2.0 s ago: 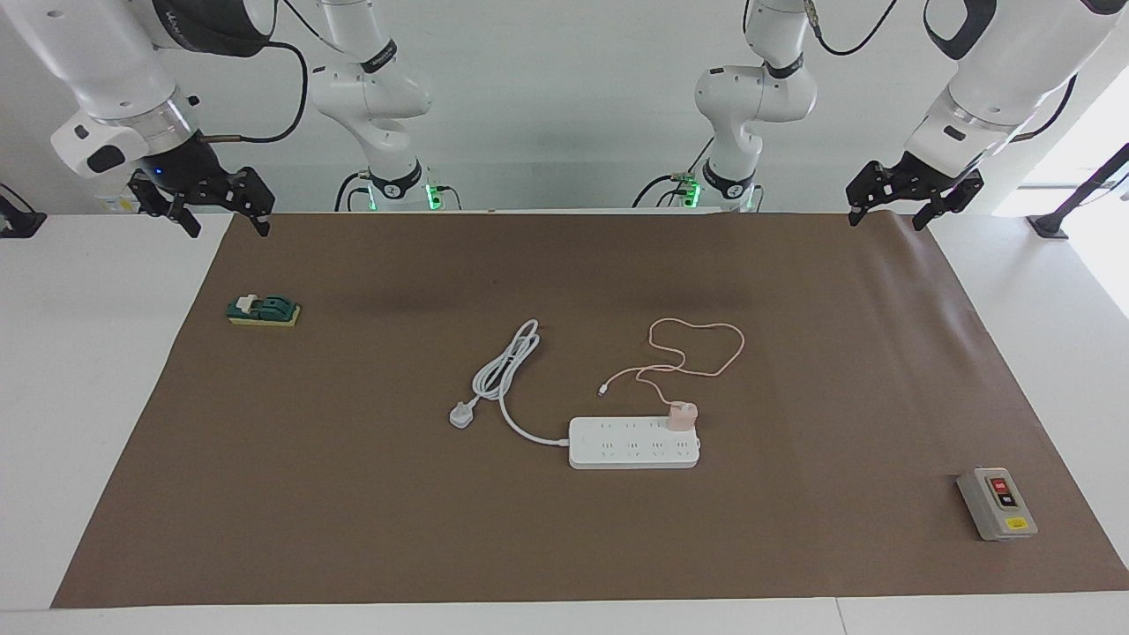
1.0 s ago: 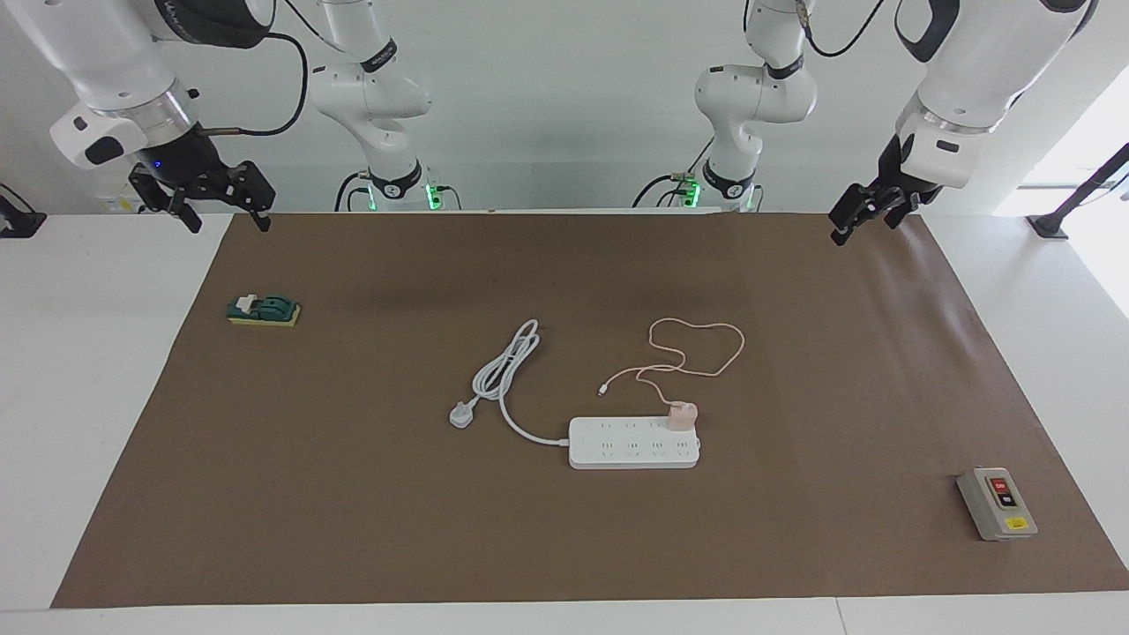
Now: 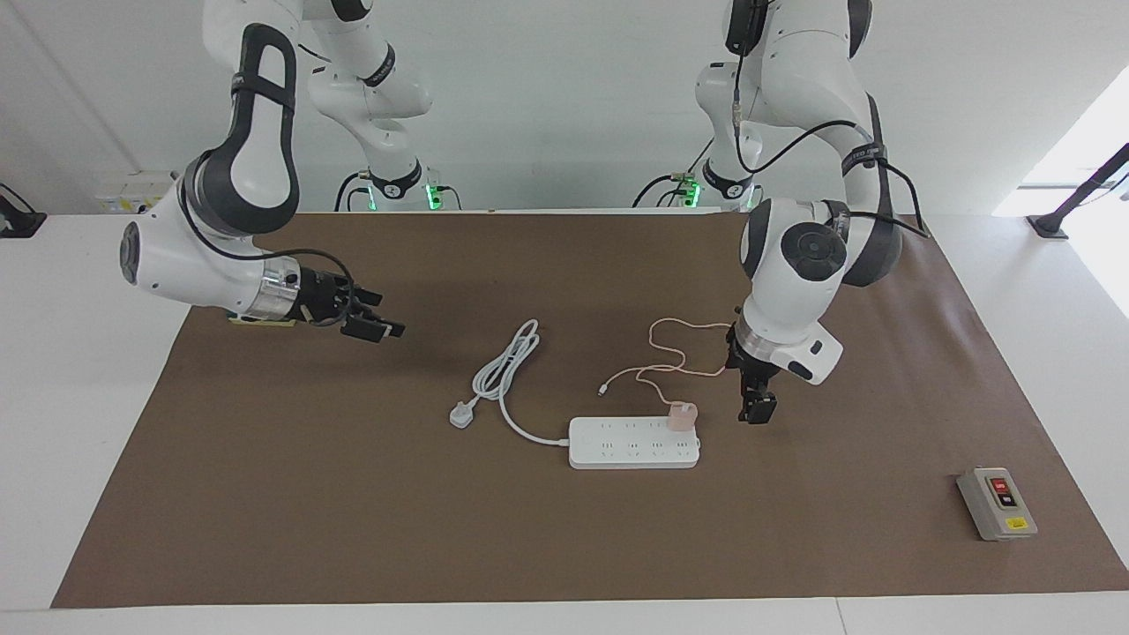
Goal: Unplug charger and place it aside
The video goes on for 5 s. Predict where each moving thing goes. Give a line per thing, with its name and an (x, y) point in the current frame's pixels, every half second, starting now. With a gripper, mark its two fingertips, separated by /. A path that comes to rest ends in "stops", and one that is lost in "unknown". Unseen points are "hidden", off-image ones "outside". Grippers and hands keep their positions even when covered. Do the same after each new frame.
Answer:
pink charger with cable: (683, 416) (683, 416) (683, 416) (683, 416) (683, 416) (683, 416) (683, 416) (683, 416) (683, 416) (686, 406) (693, 382)
robot's left gripper: (748, 417)/(734, 369) (720, 430)/(704, 383) (697, 438)/(683, 392) (687, 441)/(675, 399) (681, 431)/(677, 415) (681, 430)/(677, 415) (680, 430)/(677, 415) (680, 430)/(677, 415) (680, 430)/(677, 415) (683, 423)/(680, 407) (690, 397)/(690, 382)
robot's right gripper: (380, 302)/(401, 330) (447, 341)/(456, 380) (506, 369)/(511, 417) (567, 408)/(567, 460) (598, 405)/(600, 454) (607, 404)/(611, 452) (597, 410)/(602, 457) (581, 421)/(585, 467) stops

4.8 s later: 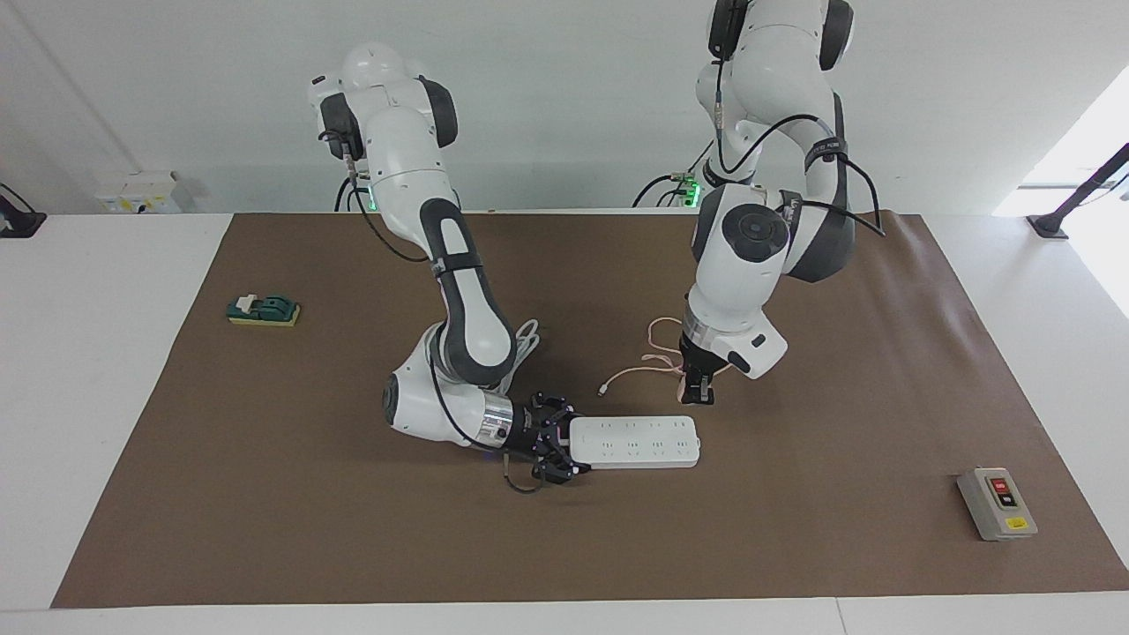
pink charger with cable: (692, 390) (697, 368) (757, 332) (824, 328) (814, 325) (830, 320) (840, 317) stops
robot's left gripper: (690, 402)/(689, 386) (695, 373)/(704, 360) (751, 330)/(765, 324) (815, 325)/(830, 324) (806, 322)/(820, 321) (840, 312)/(872, 307) (889, 299)/(932, 290) (914, 251)/(962, 241) (889, 230)/(940, 220) (870, 232)/(923, 224) (859, 241)/(914, 234)
robot's right gripper: (581, 422)/(585, 466) (582, 421)/(588, 466) (582, 420)/(587, 466) (552, 409)/(559, 456) (504, 384)/(512, 430) (425, 352)/(442, 393) (315, 322)/(353, 345) (219, 300)/(279, 300) (183, 234)/(250, 228) stops

